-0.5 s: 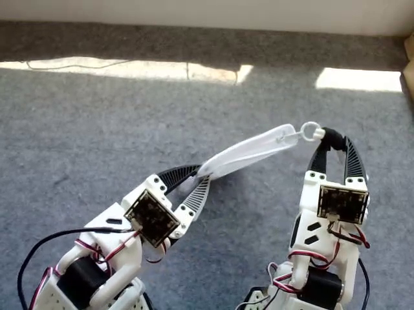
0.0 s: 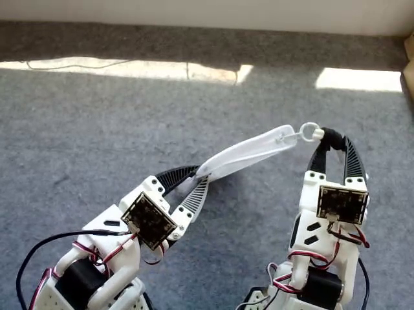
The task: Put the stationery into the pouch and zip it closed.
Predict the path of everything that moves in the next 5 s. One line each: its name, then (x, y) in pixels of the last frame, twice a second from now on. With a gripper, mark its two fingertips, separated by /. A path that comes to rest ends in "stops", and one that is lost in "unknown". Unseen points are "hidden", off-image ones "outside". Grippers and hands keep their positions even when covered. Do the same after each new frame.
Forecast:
translucent white zip pouch: (239, 156) (218, 143) (196, 130) (179, 123) (166, 125) (140, 134) stops
left gripper: (202, 167)/(210, 175) (180, 153)/(194, 159) (157, 139)/(178, 143) (134, 128)/(158, 130) (117, 126)/(138, 127) (96, 130)/(109, 129) (100, 135)/(102, 136) (115, 166)/(118, 166) (123, 185)/(126, 186) (123, 201)/(126, 202) (121, 217)/(125, 217)
right gripper: (326, 136)/(343, 136) (299, 142)/(321, 138) (273, 149)/(298, 141) (253, 155)/(278, 145) (250, 157)/(274, 147) (251, 156)/(268, 149) (251, 158)/(255, 157) (247, 174)/(250, 173) (245, 189)/(248, 188) (246, 207)/(249, 206) (247, 220)/(250, 218)

